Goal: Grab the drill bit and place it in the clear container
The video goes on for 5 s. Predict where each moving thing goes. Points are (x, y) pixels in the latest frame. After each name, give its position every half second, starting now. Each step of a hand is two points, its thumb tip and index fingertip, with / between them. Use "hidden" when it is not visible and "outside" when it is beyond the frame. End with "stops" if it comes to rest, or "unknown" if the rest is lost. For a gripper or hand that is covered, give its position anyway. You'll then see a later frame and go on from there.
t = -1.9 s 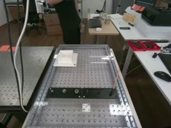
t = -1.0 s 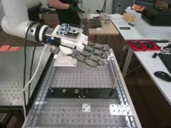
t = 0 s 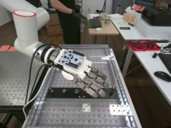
white and grey robot hand: (86, 86)/(97, 97) (91, 89)/(101, 100) (94, 91)/(105, 103) (96, 91)/(109, 105) (97, 91)/(112, 104) (98, 90)/(114, 104) (98, 91)/(115, 105) (98, 91)/(115, 105) stops
black-gloved human hand on the left: (81, 19)/(87, 20) (82, 20)/(88, 21) (84, 21)/(89, 21) (84, 22)/(90, 22) (85, 22)/(90, 23) (85, 23)/(91, 23) (86, 23)/(91, 24) stops

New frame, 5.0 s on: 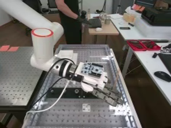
white and grey robot hand: (99, 91)/(116, 106) (99, 91)/(116, 106) (99, 91)/(117, 106) (99, 89)/(117, 103) (99, 87)/(118, 100) (99, 85)/(118, 97) (98, 88)/(116, 102) (97, 90)/(114, 105) (98, 91)/(115, 107) (98, 92)/(115, 107) (99, 88)/(117, 102)

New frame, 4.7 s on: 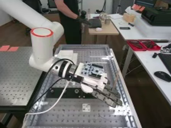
thin dark drill bit: hidden hidden hidden hidden (93, 54) (91, 44) (91, 42) (92, 45) (93, 47) (94, 50) (95, 55)
white and grey robot hand: (99, 92)/(115, 107) (99, 86)/(118, 99) (98, 80)/(121, 92) (97, 71)/(122, 80) (91, 51)/(116, 53) (90, 42)/(112, 39) (90, 40)/(110, 38) (91, 43)/(110, 41) (92, 45)/(110, 45) (93, 47)/(111, 47) (93, 47)/(111, 49)
black-gloved human hand on the left: (86, 23)/(91, 24) (85, 19)/(91, 20) (85, 15)/(91, 16) (84, 11)/(90, 11) (83, 6)/(88, 7) (83, 5)/(88, 6) (84, 7)/(89, 8) (85, 9)/(90, 10) (86, 10)/(90, 12) stops

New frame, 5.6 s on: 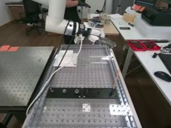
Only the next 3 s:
white and grey robot hand: (95, 44)/(112, 47) (87, 33)/(112, 34) (83, 24)/(107, 26) (81, 17)/(104, 19) (78, 13)/(102, 12) (75, 8)/(100, 4) (72, 4)/(97, 1)

